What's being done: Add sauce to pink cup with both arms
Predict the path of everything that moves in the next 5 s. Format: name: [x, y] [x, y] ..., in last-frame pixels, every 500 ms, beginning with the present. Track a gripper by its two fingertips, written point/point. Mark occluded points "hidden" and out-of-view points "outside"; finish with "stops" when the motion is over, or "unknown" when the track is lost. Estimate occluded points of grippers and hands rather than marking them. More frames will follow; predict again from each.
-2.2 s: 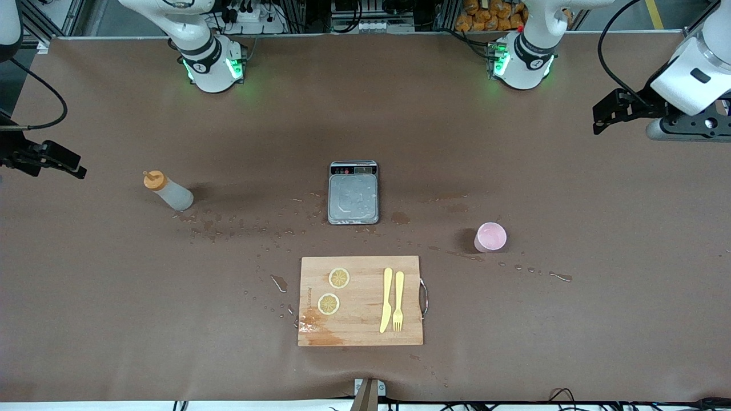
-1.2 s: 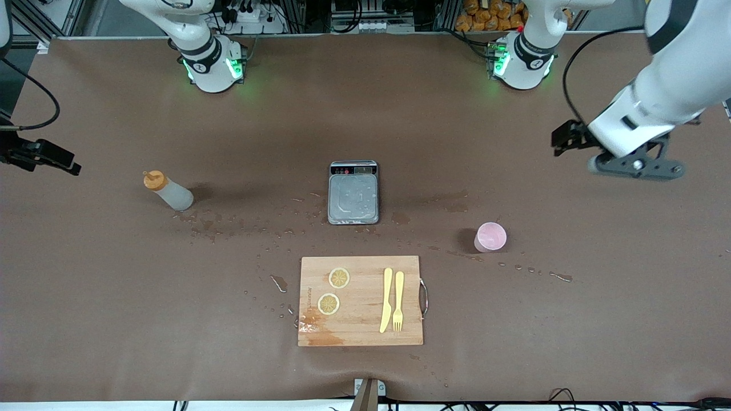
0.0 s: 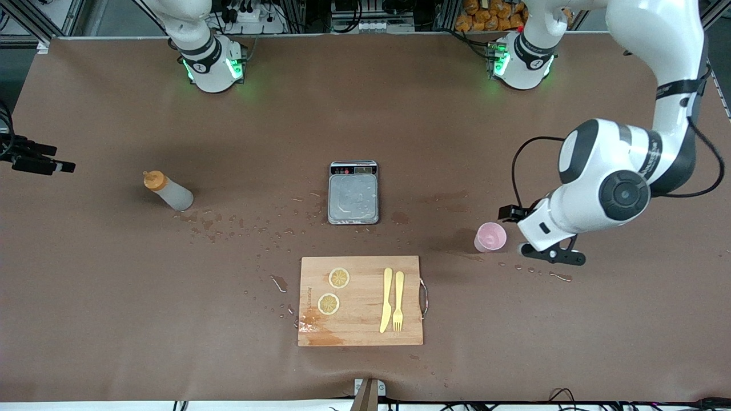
pink cup: [490, 237] [490, 237] [490, 237] [489, 237] [488, 236] [481, 238] [467, 237] [403, 206] [364, 193] [355, 191] [350, 189]
robot's left gripper: [504, 219]/[540, 225] [490, 224]/[524, 230] [487, 230]/[519, 236] [489, 231]/[503, 233] [496, 235]/[497, 235] [506, 246]/[507, 247] [481, 238]/[482, 238] [415, 206]/[417, 206] [375, 191]/[376, 192] [360, 186]/[362, 186] [354, 185]/[365, 186]
robot's right gripper: [58, 152]/[74, 168] [70, 154]/[77, 177] [98, 161]/[102, 189] [121, 167]/[122, 195] [151, 175]/[150, 203] [167, 177]/[166, 204] [174, 177]/[174, 204] [177, 181]/[177, 199] [173, 185]/[174, 202] [171, 186]/[172, 202] [177, 185]/[180, 202]

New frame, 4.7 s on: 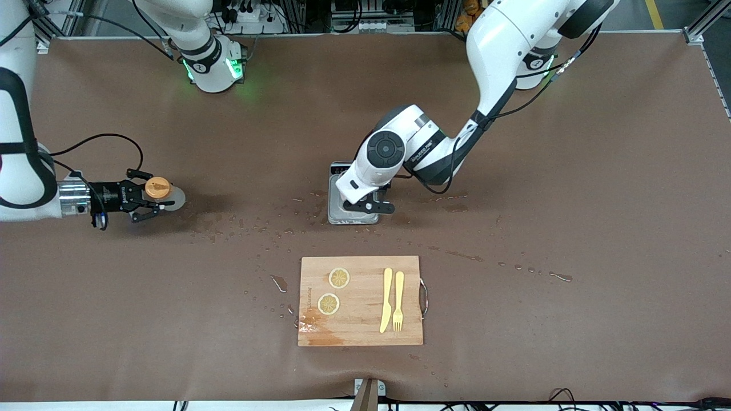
sauce bottle with orange cap: [164, 193] [175, 192] [186, 191] [221, 188] [250, 181] [281, 173] [294, 176] [298, 177] [296, 178] [295, 180] [277, 186]
robot's left gripper: [360, 186]/[362, 186] [348, 188]/[371, 190] [370, 203]/[406, 204] [465, 229]/[505, 226] [530, 215]/[573, 213] [570, 167]/[618, 171] [592, 143]/[641, 146] [617, 134]/[667, 134] [599, 134]/[648, 136] [602, 134]/[651, 136] [605, 134]/[655, 136]
robot's right gripper: [172, 186]/[174, 202] [179, 184]/[182, 201] [193, 181]/[195, 199] [222, 178]/[222, 195] [246, 170]/[244, 186] [271, 164]/[269, 179] [286, 169]/[283, 183] [290, 170]/[288, 184] [287, 172]/[285, 185] [289, 173]/[288, 186] [265, 177]/[264, 191]

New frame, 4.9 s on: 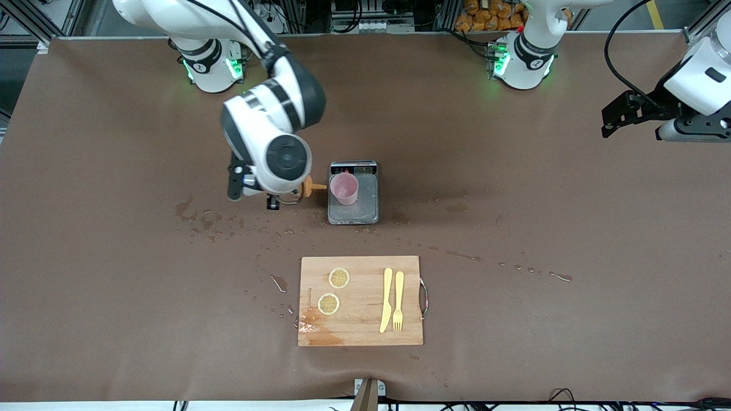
sauce bottle with orange cap: [287, 185] [243, 190] [191, 189] [153, 185] [150, 186] [160, 188] [171, 189] stops
robot's left gripper: [605, 134]/[654, 136] [603, 134]/[652, 136] [595, 139]/[644, 142] [589, 138]/[637, 142] stops
robot's right gripper: [272, 177]/[271, 191] [242, 179]/[242, 194] [199, 181]/[201, 196] [156, 176]/[160, 190] [159, 178]/[162, 190] [173, 179]/[175, 190] [164, 176]/[170, 201] [122, 179]/[130, 206] [99, 182]/[116, 207] [96, 178]/[122, 198] [75, 189]/[111, 200]

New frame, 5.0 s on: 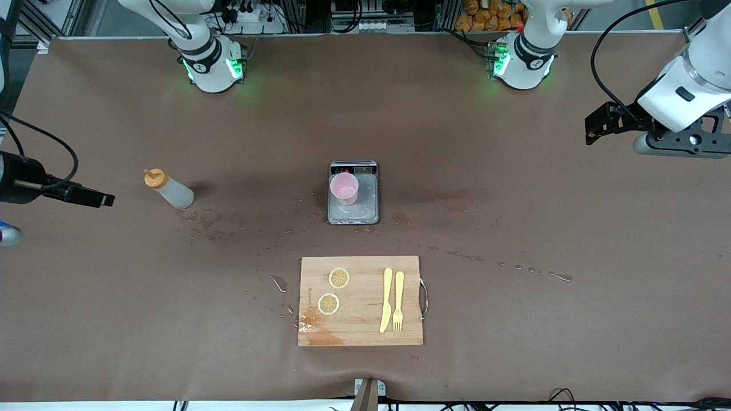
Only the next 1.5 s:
robot's right gripper: [77, 188]/[112, 200] [67, 191]/[106, 194] [35, 195]/[81, 198] [29, 195]/[76, 199]

